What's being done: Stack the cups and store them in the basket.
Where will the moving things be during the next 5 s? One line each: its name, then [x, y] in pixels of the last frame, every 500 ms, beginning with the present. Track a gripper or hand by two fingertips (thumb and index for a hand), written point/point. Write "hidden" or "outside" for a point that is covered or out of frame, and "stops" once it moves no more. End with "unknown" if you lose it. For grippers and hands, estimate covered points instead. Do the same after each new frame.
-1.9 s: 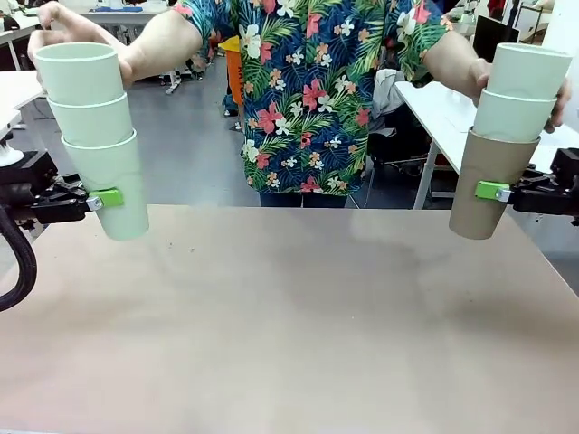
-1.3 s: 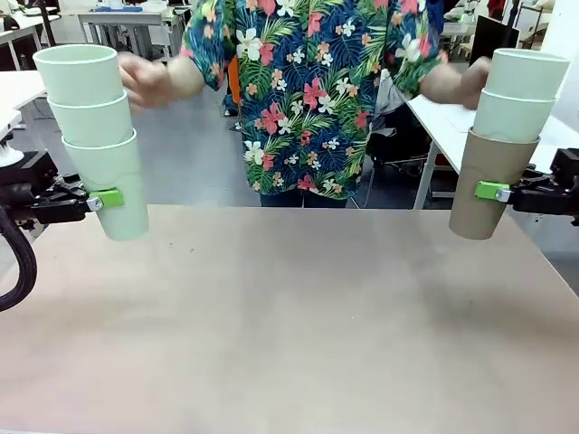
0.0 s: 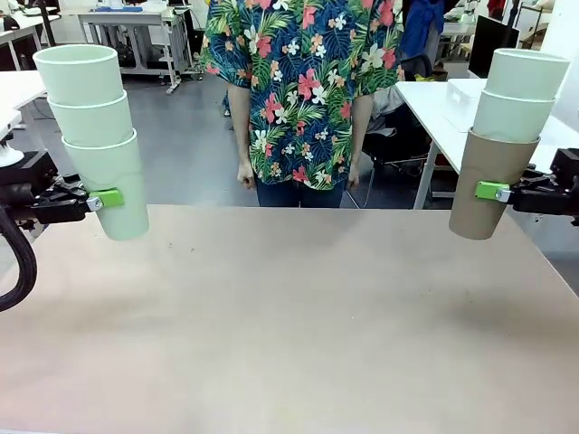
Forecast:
hand on the left: [252, 185]/[248, 188] [249, 187]/[244, 190] [246, 188]/[240, 191] [248, 188]/[242, 191] [260, 189]/[255, 193] [280, 192]/[274, 196] [311, 190]/[305, 195] [342, 180]/[337, 184] [378, 161]/[373, 166] [411, 142]/[408, 146] [494, 81]/[500, 88]
hand on the right: [349, 185]/[354, 188] [351, 184]/[355, 188] [351, 183]/[353, 186] [348, 183]/[351, 186] [348, 184]/[352, 187] outside outside outside outside outside [433, 89]/[428, 99]

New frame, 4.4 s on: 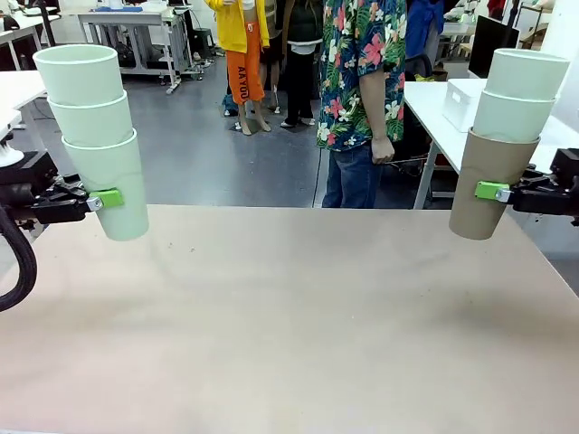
white plastic basket: [485, 105] [485, 105] [485, 105] [486, 102] [474, 89] [453, 84] [439, 82] [434, 82] [424, 92] [392, 116] [332, 136]
hand on the left: [393, 156]/[387, 161] [486, 83]/[493, 89] [525, 72]/[530, 85] [525, 72]/[530, 85] [509, 64]/[514, 77] [475, 65]/[478, 76] [452, 65]/[454, 76] [444, 64]/[448, 77] [433, 72]/[426, 86] [354, 92]/[355, 110] [263, 108]/[264, 126]
hand on the right: outside [427, 90]/[421, 99] [456, 81]/[459, 99] [454, 81]/[453, 95] [445, 66]/[441, 76] [430, 56]/[425, 64] [425, 50]/[420, 57] [434, 52]/[430, 59] [444, 61]/[441, 70] [430, 84]/[429, 97] [395, 106]/[389, 119]

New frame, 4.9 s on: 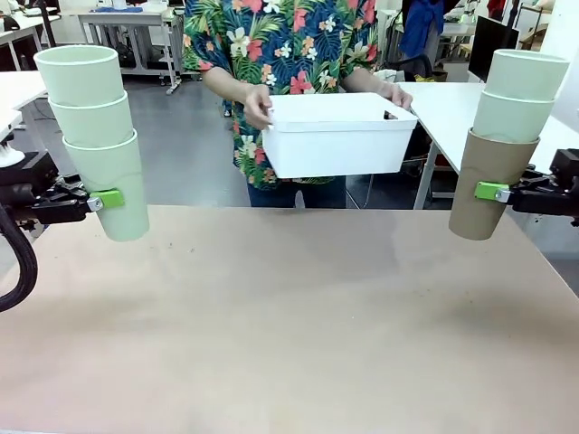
pale green cup: [518, 101] [518, 101] [518, 101] [518, 101] [518, 101] [518, 101] [518, 101] [518, 101] [517, 101] [512, 91] [496, 43]
pale green cup: [504, 144] [504, 144] [504, 144] [504, 144] [504, 144] [504, 144] [504, 144] [504, 144] [503, 143] [499, 135] [487, 96]
brown cup: [489, 184] [489, 184] [489, 184] [489, 184] [489, 184] [489, 184] [489, 184] [489, 184] [488, 184] [485, 177] [477, 145]
white plastic basket: [338, 134] [308, 146] [302, 182] [296, 225] [300, 224] stops
hand on the left: [270, 106]/[271, 125] [237, 118]/[239, 129] [217, 146]/[221, 157] [194, 184]/[202, 194] [194, 185]/[204, 194] [194, 186]/[204, 195] [194, 186]/[204, 195] [195, 181]/[204, 190] [199, 174]/[207, 183] [204, 168]/[210, 177] [204, 170]/[210, 178]
hand on the right: [399, 103]/[393, 116] [379, 117]/[375, 132] [389, 150]/[383, 164] [399, 188]/[392, 202] [403, 186]/[394, 201] [403, 187]/[395, 201] [403, 188]/[396, 201] [404, 200]/[394, 212] [406, 211]/[394, 220] [408, 218]/[394, 225] [407, 219]/[394, 226]
robot's right gripper: [462, 172]/[473, 187] [462, 172]/[473, 187] [462, 172]/[473, 187] [462, 172]/[473, 187] [462, 172]/[473, 187] [462, 172]/[473, 187] [462, 172]/[473, 187] [462, 172]/[473, 187] [462, 172]/[473, 187] [461, 169]/[470, 184] [449, 131]/[456, 147]

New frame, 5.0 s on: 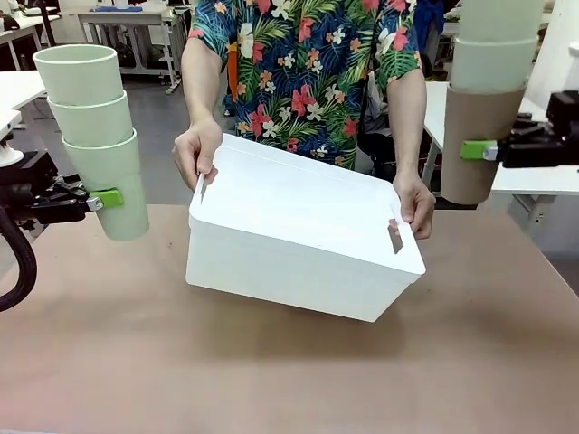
pale green cup: [496, 43] [377, 35] [300, 110] [280, 165] [276, 198] [276, 220] [279, 234] [282, 249] [284, 261] [282, 253] [285, 244]
pale green cup: [487, 96] [392, 86] [327, 145] [308, 188] [304, 214] [303, 232] [306, 245] [308, 260] [309, 271] [307, 260] [310, 248]
brown cup: [477, 145] [406, 133] [355, 177] [338, 211] [336, 231] [335, 245] [336, 257] [338, 271] [338, 282] [335, 269] [339, 254]
hand on the left: [204, 170]/[210, 178] [205, 172]/[212, 180] [201, 170]/[207, 177] [205, 168]/[212, 175] [207, 166]/[213, 174] [209, 165]/[215, 174] [210, 171]/[215, 179] [209, 178]/[215, 186] [208, 185]/[214, 191] [199, 182]/[206, 189] [196, 181]/[205, 189]
hand on the right: [407, 219]/[394, 226] [409, 221]/[394, 227] [405, 221]/[392, 229] [408, 217]/[394, 224] [410, 216]/[396, 223] [411, 215]/[398, 223] [410, 220]/[397, 226] [408, 225]/[395, 230] [406, 230]/[393, 233] [408, 214]/[396, 221] [417, 189]/[406, 200]
robot's right gripper: [449, 131]/[456, 147] [389, 124]/[386, 143] [341, 171]/[332, 196] [326, 205]/[317, 231] [319, 232]/[311, 261] [323, 247]/[316, 277] [328, 239]/[321, 272] [327, 235]/[319, 268] [352, 207]/[344, 235] [441, 131]/[446, 153] [469, 113]/[473, 132]

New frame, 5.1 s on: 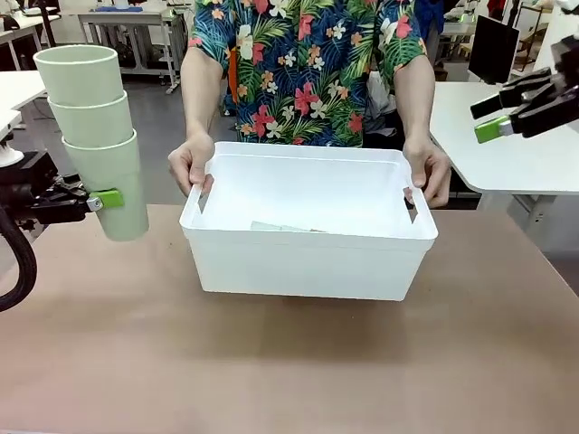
pale green cup: [89, 102] [89, 102] [89, 102] [89, 102] [89, 102] [96, 92] [139, 48] [230, 48] [301, 91] [327, 120] [334, 148]
pale green cup: [100, 146] [100, 146] [100, 146] [100, 146] [100, 146] [105, 136] [137, 96] [210, 90] [272, 119] [297, 143] [304, 165]
pale green cup: [109, 185] [109, 185] [109, 185] [109, 185] [109, 185] [112, 178] [136, 142] [192, 129] [242, 146] [265, 165] [272, 183]
pale green cup: [286, 242] [287, 241] [284, 241] [280, 241] [269, 246] [240, 258] [239, 262] [238, 265] [237, 268] hidden hidden
pale green cup: [311, 246] [312, 246] [310, 244] [305, 240] [294, 242] [267, 254] [265, 257] [264, 260] [263, 263] hidden hidden
brown cup: [340, 251] [340, 251] [338, 247] [334, 240] [324, 238] [296, 248] [295, 251] [294, 254] hidden hidden hidden
hand on the left: [196, 181]/[205, 189] [196, 178]/[206, 186] [194, 182]/[204, 189] [190, 192]/[202, 200] [193, 204]/[208, 210] [192, 210]/[207, 216] [191, 211]/[206, 218] [190, 213]/[205, 220] [188, 214]/[204, 222] stops
hand on the right: [419, 184]/[408, 195] [417, 187]/[406, 197] [414, 179]/[405, 191] [410, 161]/[404, 174] [411, 146]/[407, 159] [409, 148]/[405, 161] [411, 152]/[406, 165] [412, 158]/[406, 170] stops
robot's left gripper: [123, 198]/[138, 173] [123, 198]/[138, 173] [123, 198]/[138, 173] [123, 198]/[138, 173] [123, 198]/[138, 173] [124, 194]/[138, 168] [144, 151]/[156, 127] [203, 146]/[210, 122] [251, 167]/[254, 143] [277, 186]/[278, 162] [285, 204]/[285, 180]

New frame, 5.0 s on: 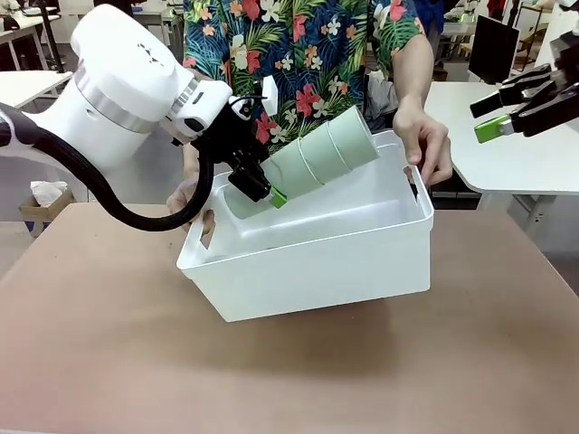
pale green cup: [334, 148] [346, 166] [346, 188] [346, 202] [344, 208] [335, 223] [334, 227] [324, 223] [315, 213] [313, 204] [312, 195]
pale green cup: [304, 165] [315, 180] [317, 200] [318, 212] [315, 216] [307, 229] [306, 233] [296, 226] [285, 213] [283, 204] [284, 195]
pale green cup: [272, 183] [282, 193] [284, 212] [287, 221] [285, 224] [277, 236] [275, 240] [265, 230] [253, 213] [252, 204] [253, 195]
white plastic basket: [310, 228] [316, 226] [316, 227] [319, 226] [322, 227] [321, 230] [321, 228] [313, 223] [302, 214] [299, 207] [299, 196]
hand on the left: [191, 218]/[207, 225] [196, 219]/[213, 227] [199, 221]/[215, 224] [204, 222]/[221, 224] [207, 221]/[223, 224] [206, 220]/[222, 224] [206, 216]/[221, 222] [198, 194]/[211, 201] [188, 168]/[200, 177] [185, 161]/[198, 172] [188, 152]/[200, 163]
hand on the right: [413, 162]/[408, 174] [418, 160]/[413, 172] [416, 161]/[411, 173] [419, 160]/[413, 172] [422, 162]/[416, 174] [421, 167]/[415, 178] [422, 166]/[416, 177] [420, 173]/[412, 185] [416, 175]/[406, 187] [414, 165]/[404, 178] [410, 154]/[401, 168]
robot's left gripper: [285, 204]/[285, 180] [294, 218]/[294, 192] [296, 236]/[294, 209] [297, 245]/[294, 219] [302, 241]/[298, 211] [303, 231]/[298, 202] [268, 184]/[270, 159] [138, 112]/[156, 90] [56, 129]/[83, 106] stops

